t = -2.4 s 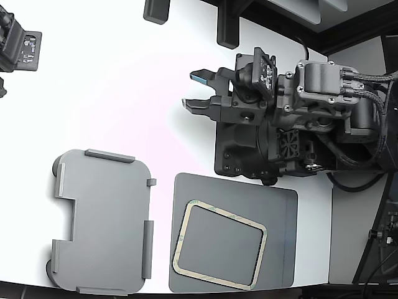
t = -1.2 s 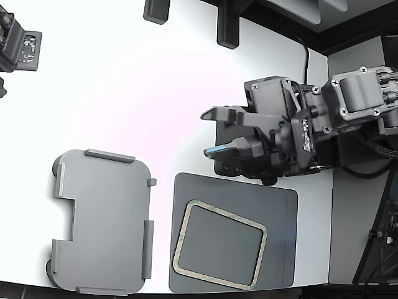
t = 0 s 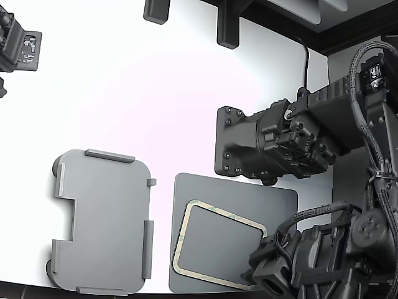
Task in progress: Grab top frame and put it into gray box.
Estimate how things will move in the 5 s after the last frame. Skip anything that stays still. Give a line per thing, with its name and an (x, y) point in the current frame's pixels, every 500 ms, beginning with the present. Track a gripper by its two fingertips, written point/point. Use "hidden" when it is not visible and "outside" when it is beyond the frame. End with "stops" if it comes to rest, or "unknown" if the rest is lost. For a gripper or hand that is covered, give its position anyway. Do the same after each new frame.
beige rectangular frame: (221, 245) (221, 245) (221, 245) (221, 245) (221, 245) (221, 245) (221, 245) (222, 249) (243, 266) (229, 273) (191, 266)
black robot gripper: (243, 276)/(251, 259) (239, 283)/(246, 262) (234, 292)/(239, 273) (230, 292)/(234, 274) (232, 292)/(234, 277) (228, 290)/(232, 275) (227, 289)/(230, 275) (230, 288)/(232, 282) (258, 297)/(257, 296) (226, 271)/(224, 267) (187, 242)/(184, 235)

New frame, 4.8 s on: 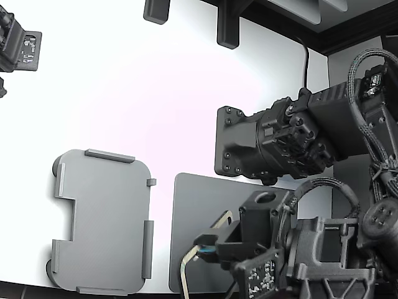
beige rectangular frame: (215, 275) (155, 251) (116, 233) (110, 228) (108, 226) (107, 224) stops
black robot gripper: (198, 250)/(195, 243) (170, 229)/(168, 224) (150, 215)/(149, 211) (144, 211)/(142, 208) (142, 209)/(140, 206) (140, 206)/(138, 203) (139, 206)/(137, 202) (139, 205)/(137, 202) (139, 205)/(137, 202) (135, 197)/(132, 204) (145, 163)/(140, 180)

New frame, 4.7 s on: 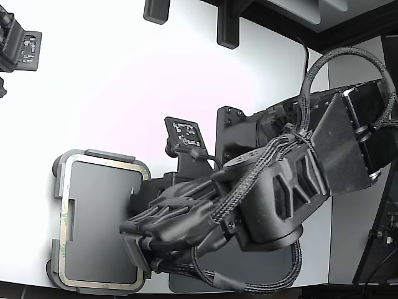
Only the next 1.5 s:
black robot gripper: (132, 191)/(129, 205) (153, 145)/(148, 164) (174, 99)/(167, 123) (186, 71)/(179, 98)

